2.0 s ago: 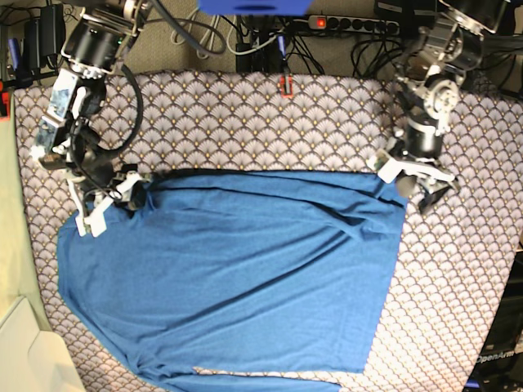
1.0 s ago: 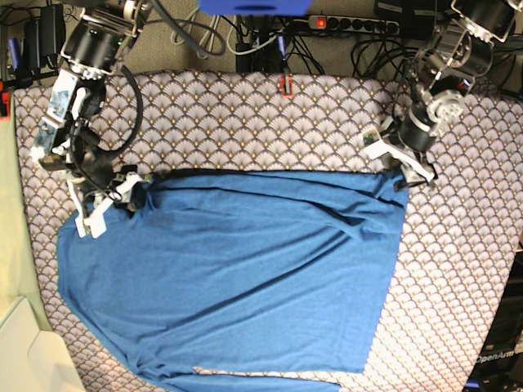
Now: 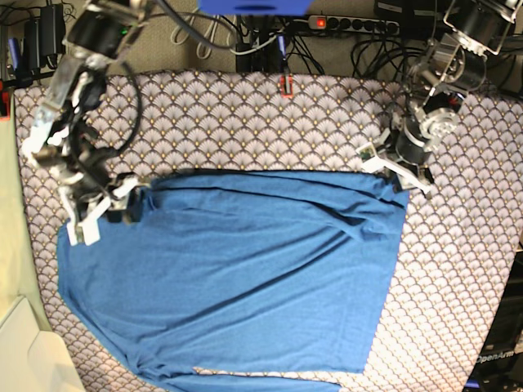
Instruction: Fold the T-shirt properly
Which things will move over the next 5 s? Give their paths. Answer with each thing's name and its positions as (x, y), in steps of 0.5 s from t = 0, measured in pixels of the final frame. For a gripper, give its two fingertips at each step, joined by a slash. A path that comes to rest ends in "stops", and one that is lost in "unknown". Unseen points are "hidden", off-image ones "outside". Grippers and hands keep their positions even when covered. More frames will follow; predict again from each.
robot's left gripper: (396, 190)/(391, 175) (396, 187)/(392, 175) (379, 185)/(375, 172) (379, 185)/(375, 172) (379, 185)/(375, 172) (380, 185)/(376, 173) (380, 185)/(376, 173) (380, 186)/(376, 174) (379, 187)/(375, 174) (377, 185)/(376, 180) (390, 205)/(389, 204)
robot's right gripper: (139, 215)/(123, 216) (142, 202)/(125, 208) (141, 169)/(127, 182) (134, 185)/(122, 198) (139, 165)/(128, 185) (146, 177)/(134, 198) (149, 188)/(137, 208) (147, 180)/(139, 202) (161, 192)/(153, 214) (156, 200)/(156, 203) (146, 200)/(145, 202)

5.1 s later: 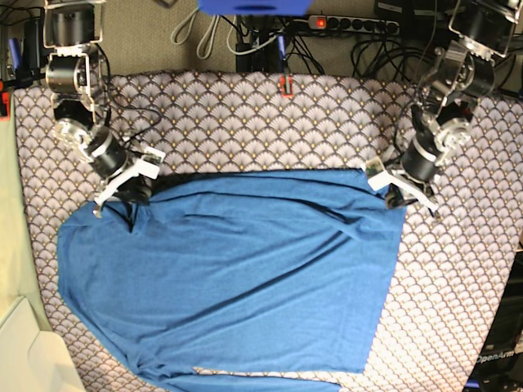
blue long-sleeved T-shirt: (235, 272) (235, 272) (235, 272) (235, 272) (235, 272) (235, 272) (234, 273) (232, 274) (227, 288) (222, 294) (220, 294)
robot's left gripper: (390, 208)/(390, 206) (414, 205)/(401, 176) (395, 185)/(387, 153) (406, 203)/(398, 172) (396, 192)/(391, 176) (395, 190)/(392, 178) (393, 195)/(392, 194) (394, 209)/(394, 207) (402, 253)/(402, 252) (390, 283)/(390, 281) (389, 297)/(389, 295)
robot's right gripper: (145, 200)/(144, 202) (144, 199)/(143, 201) (144, 200)/(143, 202) (140, 200)/(139, 202) (138, 201)/(138, 203) (138, 201)/(138, 203) (138, 201)/(137, 203) (139, 194)/(138, 196) (137, 234)/(136, 236) (138, 251)/(137, 253) (141, 255)/(140, 257)

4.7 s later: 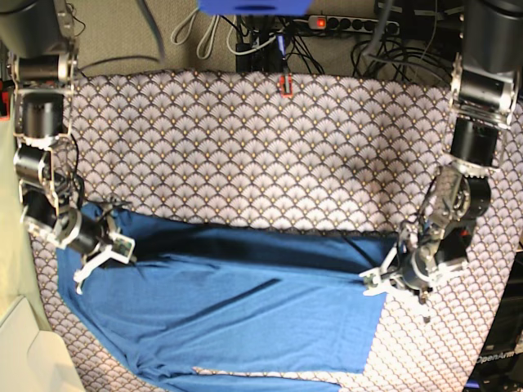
robot's left gripper: (394, 288)/(394, 286) (382, 299)/(382, 298) (392, 313)/(383, 282) (418, 318)/(399, 270) (388, 269)/(376, 220) (412, 282)/(393, 235) (422, 272)/(392, 232) (431, 262)/(386, 245) (400, 243)/(384, 238) (410, 241)/(379, 241) (395, 250)/(364, 251)
robot's right gripper: (134, 262)/(133, 264) (146, 256)/(145, 258) (136, 251)/(131, 263) (112, 267)/(105, 279) (116, 239)/(106, 249) (75, 240)/(64, 247) (62, 241)/(49, 244) (69, 234)/(55, 236) (78, 221)/(64, 223) (82, 216)/(68, 218) (81, 219)/(67, 221)

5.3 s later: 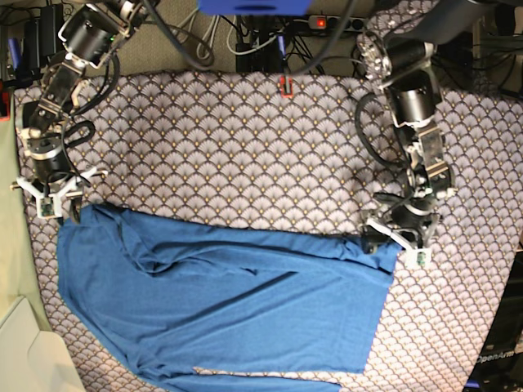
blue long-sleeved T-shirt: (220, 294) (220, 294) (220, 294) (220, 294) (220, 294) (220, 294) (220, 294) (220, 291) (220, 289) (225, 273) (229, 255)
robot's left gripper: (397, 249)/(366, 251) (402, 242)/(371, 246) (399, 244)/(375, 247) (389, 247)/(377, 247) (384, 248)/(382, 248) (385, 248)/(382, 248) (384, 248)/(382, 248) (384, 248)/(381, 248) (391, 237)/(388, 237) (407, 217)/(404, 217) (412, 187)/(409, 186)
robot's right gripper: (80, 220)/(66, 222) (78, 219)/(65, 221) (75, 219)/(61, 221) (80, 213)/(67, 214) (80, 224)/(64, 225) (76, 229)/(58, 228) (80, 224)/(62, 223) (83, 225)/(81, 225) (68, 213)/(67, 213) (62, 190)/(60, 190) (60, 166)/(58, 166)

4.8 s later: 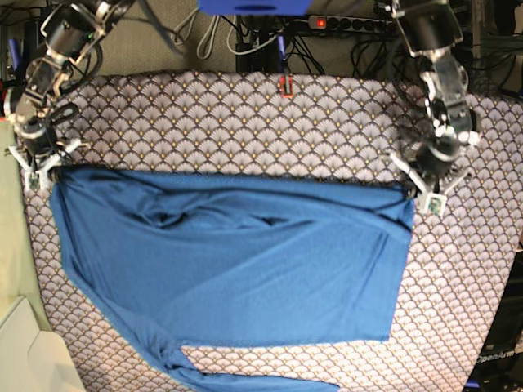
blue long-sleeved T-shirt: (228, 262) (230, 244) (238, 224) (241, 220) (244, 216) stops
robot's left gripper: (410, 194)/(407, 194) (411, 174)/(409, 173) (434, 148)/(431, 147) (434, 130)/(431, 129) (434, 129)/(430, 128) (463, 134)/(436, 126) (495, 196)/(467, 192) (477, 266)/(445, 265) (451, 284)/(418, 288) (441, 291)/(411, 302) (437, 269)/(407, 282)
robot's right gripper: (61, 177)/(60, 177) (54, 154)/(53, 154) (56, 136)/(54, 136) (57, 120)/(56, 120) (58, 123)/(56, 123) (52, 152)/(32, 154) (62, 225)/(40, 227) (102, 281)/(83, 283) (141, 303)/(123, 306) (110, 280)/(92, 280) (109, 262)/(92, 263)

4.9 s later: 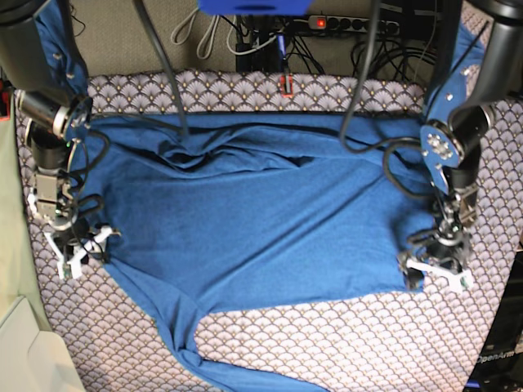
robot's left gripper: (439, 273)/(409, 286) (431, 260)/(402, 273) (422, 261)/(410, 267) (417, 262)/(414, 264) (416, 262)/(414, 263) (417, 259)/(415, 260) (417, 259)/(415, 260) (411, 261)/(410, 261) (403, 259)/(402, 260) (422, 262)/(421, 263) (418, 249)/(416, 249)
robot's right gripper: (110, 262)/(92, 262) (99, 270)/(81, 271) (94, 281)/(76, 282) (99, 259)/(79, 261) (107, 260)/(87, 262) (114, 252)/(94, 253) (96, 266)/(94, 267) (86, 257)/(84, 257) (86, 257)/(84, 257) (86, 255)/(84, 255) (84, 250)/(82, 250)

